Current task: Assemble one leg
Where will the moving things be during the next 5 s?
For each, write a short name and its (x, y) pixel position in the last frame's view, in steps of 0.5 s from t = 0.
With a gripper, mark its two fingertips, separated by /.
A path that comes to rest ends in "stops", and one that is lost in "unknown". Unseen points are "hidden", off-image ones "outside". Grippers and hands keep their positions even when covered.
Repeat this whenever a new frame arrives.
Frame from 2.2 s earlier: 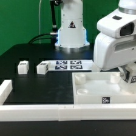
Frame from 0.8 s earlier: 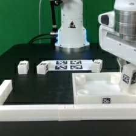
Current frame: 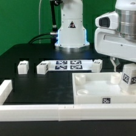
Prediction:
gripper: (121, 72)/outside (120, 76)/outside (121, 78)/outside (125, 77)/(135, 75) (124, 76)/outside (127, 75)/outside (129, 75)/outside (121, 74)/outside (116, 80)/outside (118, 82)/outside (123, 80)/(134, 78)

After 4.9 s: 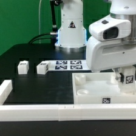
gripper: (123, 81)/(134, 78) (122, 79)/(134, 80) (123, 78)/(133, 82) (121, 76)/(135, 85) (115, 77)/outside (112, 81)/outside (115, 80)/outside (120, 79)/(130, 76) (122, 78)/(133, 77) (126, 75)/outside (127, 75)/outside

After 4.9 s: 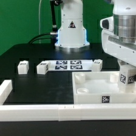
gripper: (128, 76)/outside (121, 75)/outside (119, 78)/outside (117, 81)/outside (123, 79)/(133, 76) (122, 77)/(134, 77) (123, 76)/(133, 79) (123, 75)/(135, 80) (117, 76)/outside (116, 80)/outside (118, 81)/(135, 76)

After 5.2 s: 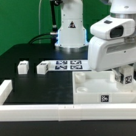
white table leg with tags: (125, 79) (126, 79) (127, 80) (127, 80) (127, 80) (127, 80) (127, 80) (126, 80) (127, 80) (123, 80) (113, 79)
white square tabletop: (103, 87) (103, 87) (104, 88) (104, 88) (104, 88) (104, 88) (103, 88) (103, 88) (103, 88) (101, 87) (95, 83)
gripper: (121, 80)/(131, 77) (122, 80)/(131, 77) (121, 79)/(133, 80) (122, 78)/(131, 81) (116, 77)/outside (116, 79)/outside (115, 81)/outside (121, 80)/(131, 78) (121, 80)/(131, 78) (118, 78)/(130, 80) (109, 76)/(118, 80)

